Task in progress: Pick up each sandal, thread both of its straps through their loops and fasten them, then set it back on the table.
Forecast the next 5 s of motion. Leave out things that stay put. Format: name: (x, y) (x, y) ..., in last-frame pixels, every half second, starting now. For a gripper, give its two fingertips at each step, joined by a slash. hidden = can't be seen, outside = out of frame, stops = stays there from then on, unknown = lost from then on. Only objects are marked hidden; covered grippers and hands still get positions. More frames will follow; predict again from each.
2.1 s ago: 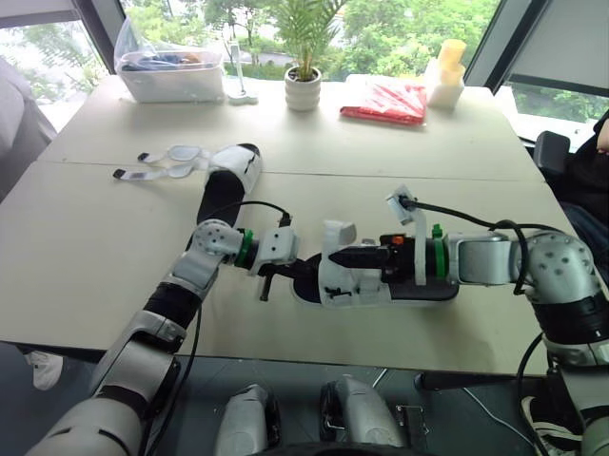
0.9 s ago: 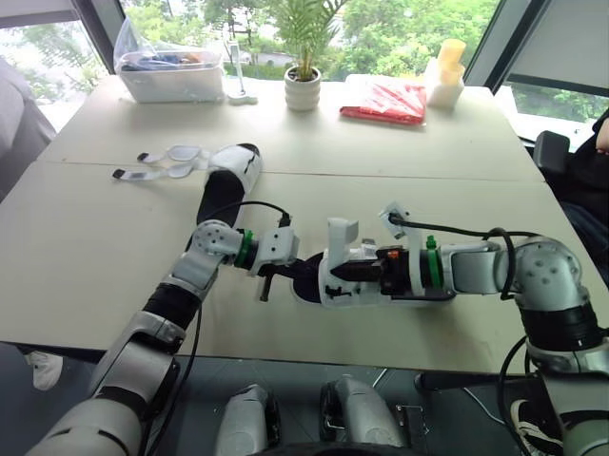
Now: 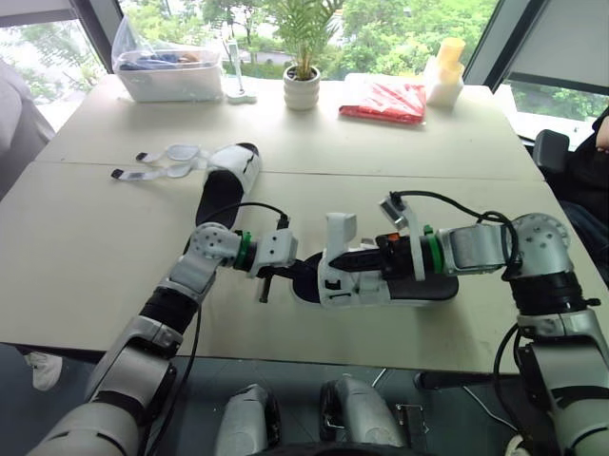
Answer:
right gripper: (328, 262)/(328, 265) (334, 277)/(334, 280) (336, 265)/(336, 268) (334, 273)/(334, 275) (334, 276)/(335, 279) (336, 276)/(337, 279) (337, 279)/(338, 281) (335, 279)/(336, 282) (335, 279)/(336, 282) (334, 288)/(336, 291) (350, 277)/(343, 302)

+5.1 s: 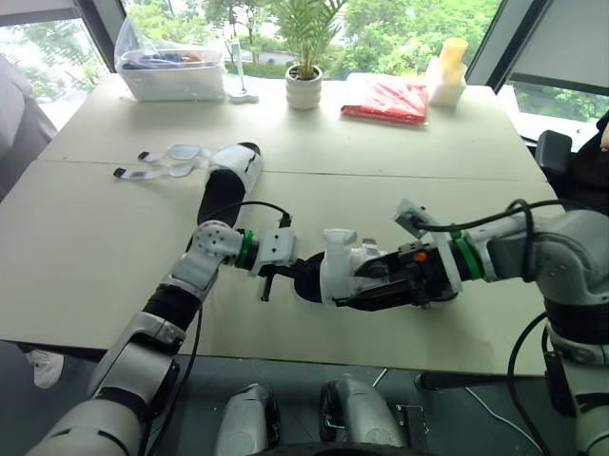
right gripper: (354, 274)/(344, 304) (360, 283)/(345, 306) (356, 292)/(340, 310) (353, 300)/(334, 315) (344, 289)/(342, 293) (347, 305)/(346, 308) (360, 351)/(357, 356) (368, 350)/(362, 358) (376, 336)/(364, 347) (357, 333)/(349, 341) (342, 310)/(339, 314)

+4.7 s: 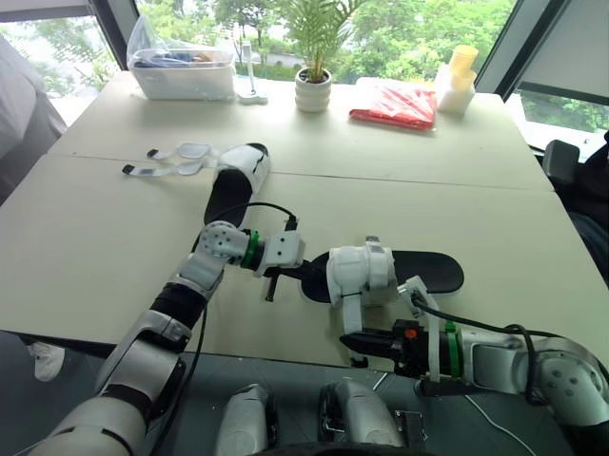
right gripper: (343, 335)/(339, 339) (342, 294)/(340, 296) (332, 239)/(330, 241) (330, 236)/(322, 254) (320, 257)/(315, 271) (318, 254)/(318, 259) (333, 238)/(333, 241) (342, 234)/(342, 237) (370, 216)/(355, 228) (376, 215)/(359, 228) (369, 227)/(361, 237)

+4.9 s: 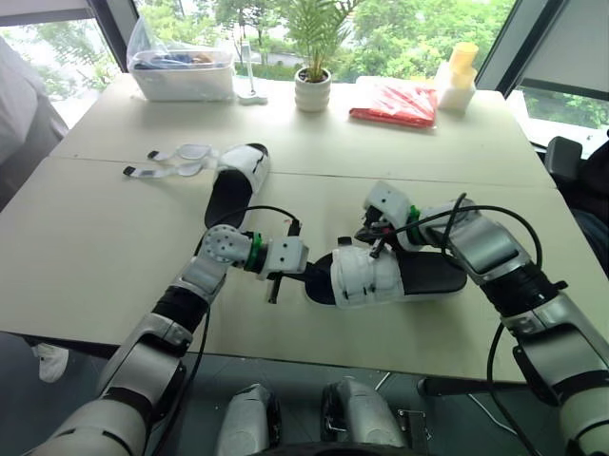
white and black sandal: (383, 276) (383, 276) (381, 275) (397, 249) (415, 229) (420, 229) (421, 228) (427, 229) (421, 226) (408, 221) (397, 216)
white and black sandal: (230, 195) (230, 195) (230, 195) (230, 195) (230, 195) (230, 195) (233, 193) (238, 188) (238, 193) (233, 205) (220, 246)
left gripper: (326, 273)/(324, 279) (303, 235)/(304, 264) (307, 235)/(304, 280) (310, 229)/(310, 274) (309, 216)/(315, 259) (283, 197)/(304, 230) (251, 180)/(281, 197) (254, 164)/(275, 174) (256, 169)/(270, 178) (258, 189)/(265, 198) (249, 249)/(252, 253)
right gripper: (360, 230)/(354, 237) (405, 218)/(391, 237) (380, 267)/(366, 293) (378, 232)/(369, 245) (390, 196)/(385, 201) (412, 200)/(392, 213) (414, 205)/(376, 229) (393, 192)/(356, 218) (386, 190)/(349, 217) (387, 196)/(351, 221) (388, 206)/(355, 233)

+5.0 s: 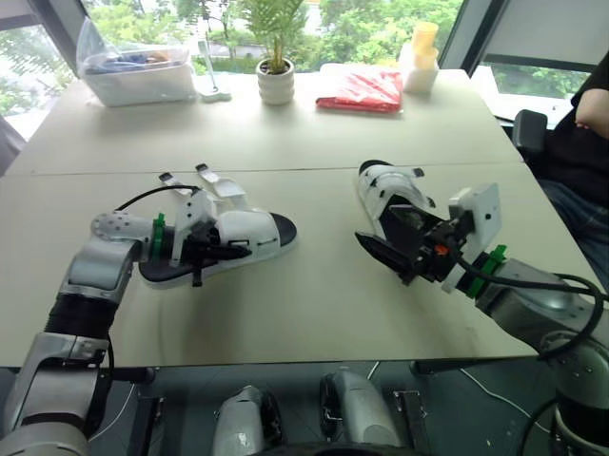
white and black sandal: (220, 246) (229, 274) (252, 286) stops
left gripper: (249, 249)/(252, 253) (247, 295)/(247, 302) (252, 284)/(250, 329) (235, 247)/(242, 278) (227, 217)/(240, 233) (252, 210)/(253, 216) (264, 194)/(246, 211) (270, 182)/(260, 193) (276, 171)/(274, 175) (273, 236)/(272, 240) (273, 258)/(262, 291)
right gripper: (388, 206)/(355, 233) (378, 275)/(364, 324) (363, 264)/(350, 317) (338, 273)/(332, 299) (318, 279)/(317, 285) (318, 280)/(317, 286) (320, 281)/(319, 286) (319, 282)/(319, 288) stops

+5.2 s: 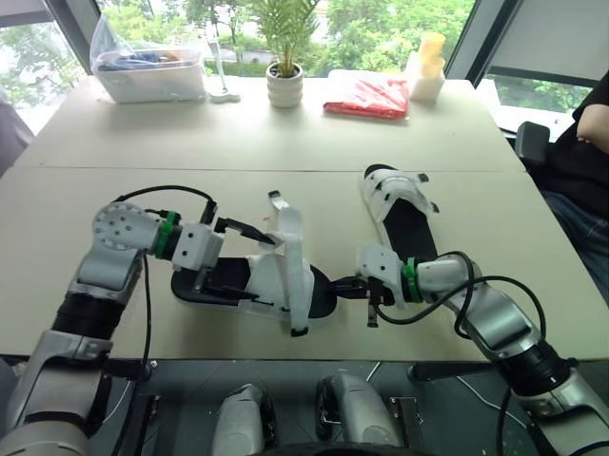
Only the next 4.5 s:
left gripper: (276, 243)/(260, 296) (278, 255)/(270, 298) (279, 267)/(279, 300) (281, 279)/(289, 302) (312, 294)/(315, 302) (303, 273)/(303, 276) (262, 244)/(260, 247) (261, 258)/(259, 261) (262, 254)/(260, 257) (264, 250)/(262, 253)

